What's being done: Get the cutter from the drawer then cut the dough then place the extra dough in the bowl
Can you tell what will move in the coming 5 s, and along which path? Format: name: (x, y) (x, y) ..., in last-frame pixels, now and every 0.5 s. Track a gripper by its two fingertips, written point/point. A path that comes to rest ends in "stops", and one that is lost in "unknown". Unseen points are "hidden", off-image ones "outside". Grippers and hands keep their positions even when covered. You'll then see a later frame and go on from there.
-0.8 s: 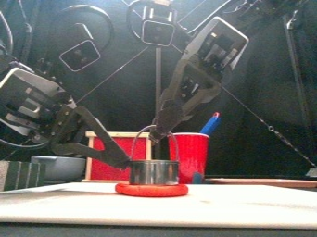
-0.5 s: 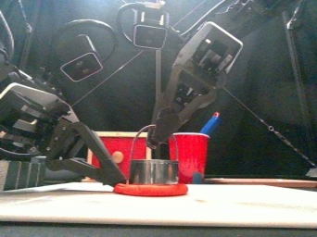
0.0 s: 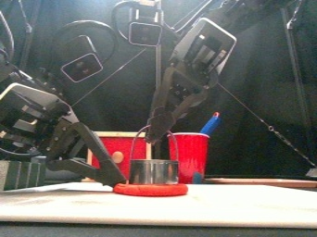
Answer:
round metal cutter with handle: (154, 161) (187, 160) (220, 159) (242, 161) (248, 167) stops
red dough ring: (151, 189) (154, 185) (156, 181) (156, 181) (154, 187) (153, 188) (154, 188) (152, 155) (127, 106) (93, 105) (76, 131)
left gripper: (123, 185)/(125, 182) (129, 169)/(131, 165) (134, 152)/(137, 148) (139, 148)/(142, 143) (143, 161)/(146, 155) (145, 174)/(148, 169) (148, 187)/(150, 183) (149, 143)/(151, 141) (127, 89)/(129, 87) (93, 92)/(96, 89) (78, 118)/(81, 116)
right gripper: (152, 143)/(148, 140) (185, 141)/(180, 138) (219, 139)/(211, 137) (236, 134)/(227, 133) (229, 126)/(222, 125) (220, 121)/(214, 120) (212, 116)/(206, 115) (209, 119)/(203, 117) (207, 121)/(201, 119) (207, 123)/(201, 121) (210, 127)/(204, 125)

